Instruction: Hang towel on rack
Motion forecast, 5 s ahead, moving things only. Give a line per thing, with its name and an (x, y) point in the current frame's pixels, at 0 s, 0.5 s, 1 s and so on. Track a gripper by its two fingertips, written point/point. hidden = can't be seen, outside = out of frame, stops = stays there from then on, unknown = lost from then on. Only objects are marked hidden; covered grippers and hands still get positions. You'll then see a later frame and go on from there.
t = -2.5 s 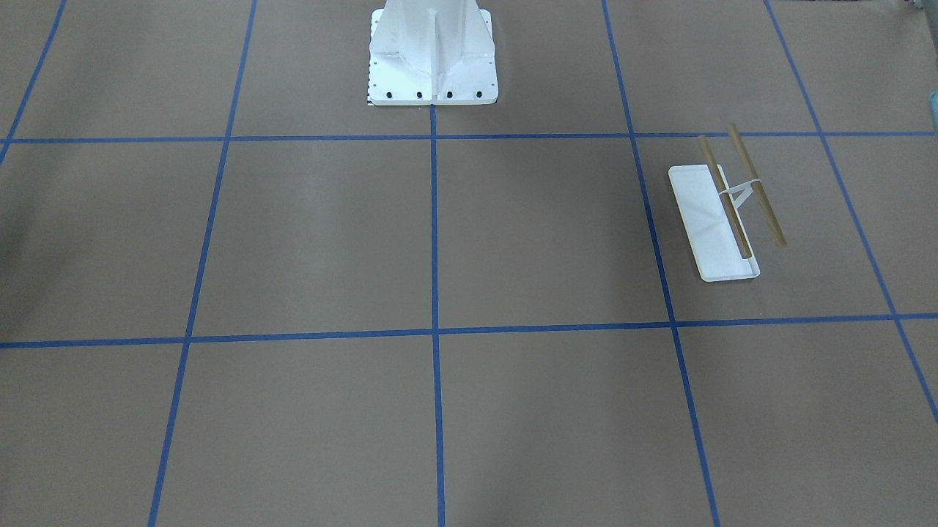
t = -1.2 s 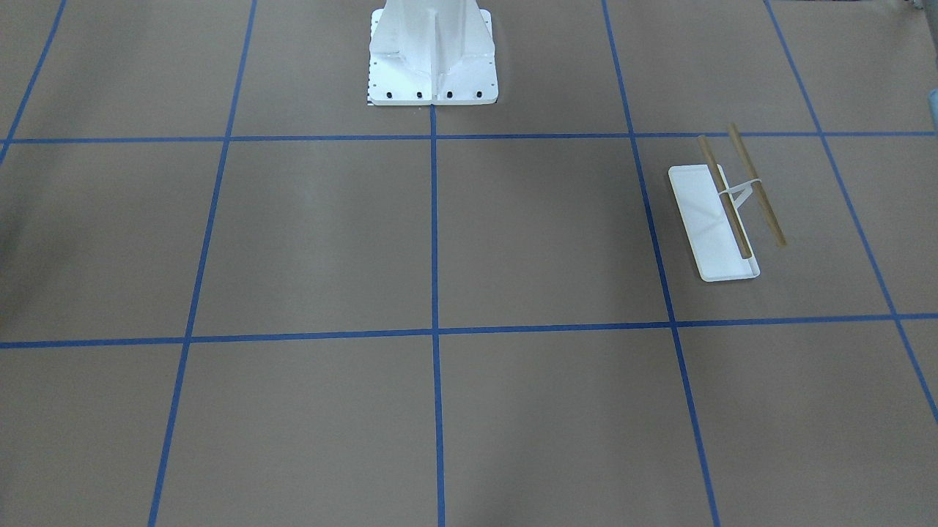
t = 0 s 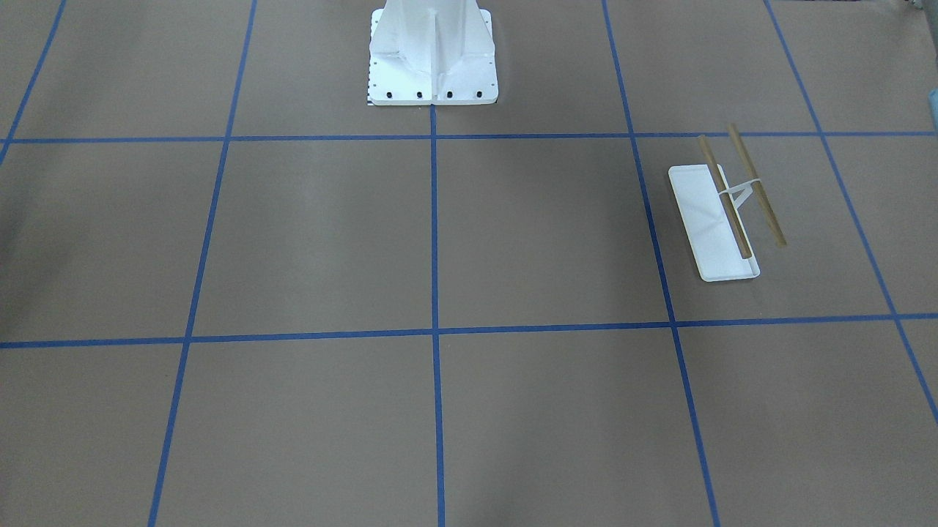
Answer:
blue towel: hidden hidden (22, 381) (85, 349) (202, 290) (320, 230) (360, 209) (379, 198) (391, 190) (389, 188) (408, 193)
robot's left gripper: outside outside outside/(929, 285) outside/(925, 294) (859, 310)/(811, 323) (671, 285)/(626, 305) (528, 234)/(478, 251) (456, 195)/(401, 210) (438, 203)/(384, 217) (409, 210)/(386, 216) (399, 214)/(397, 214)
robot's right gripper: outside outside outside (19, 323)/(17, 323) (173, 251)/(171, 251) (304, 198)/(302, 199) (375, 166)/(373, 167) (386, 162)/(385, 162) stops

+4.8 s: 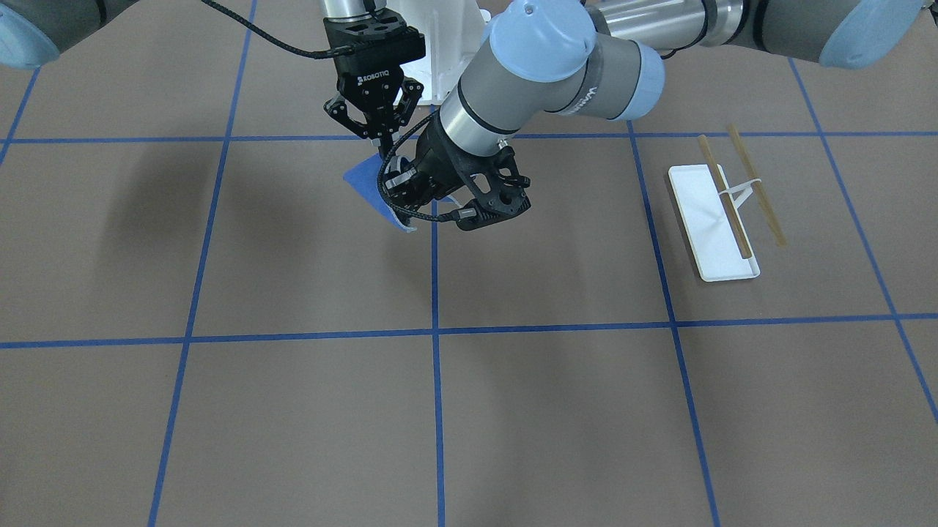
blue towel: (388, 187) (436, 201) (483, 216) (530, 230) (604, 213) (679, 196) (721, 187) (733, 187) (745, 186) stops
robot's left gripper: (398, 213)/(397, 213) (403, 217)/(401, 218) (450, 223)/(448, 224) (552, 202)/(550, 203) (648, 161)/(648, 162) (731, 146)/(730, 146) (800, 154)/(799, 154) (841, 169)/(840, 169) (856, 177)/(854, 178) (893, 185)/(867, 187) outside/(898, 199)
robot's right gripper: (385, 160)/(383, 161) (382, 155)/(379, 156) (355, 139)/(306, 156) (258, 192)/(186, 212) (116, 259)/(35, 281) (13, 289)/outside outside outside outside outside outside

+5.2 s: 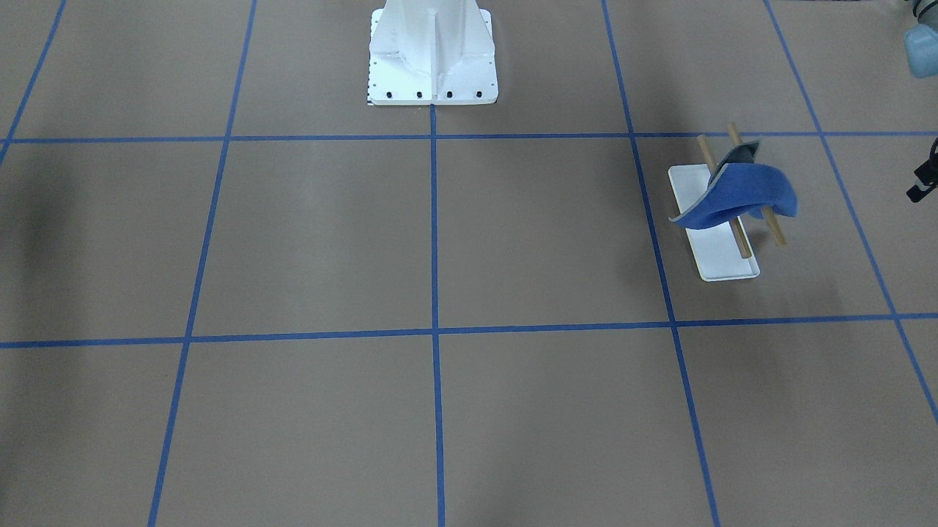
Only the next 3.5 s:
robot's left gripper: outside/(907, 201) outside/(923, 204) outside/(929, 206) outside outside stops

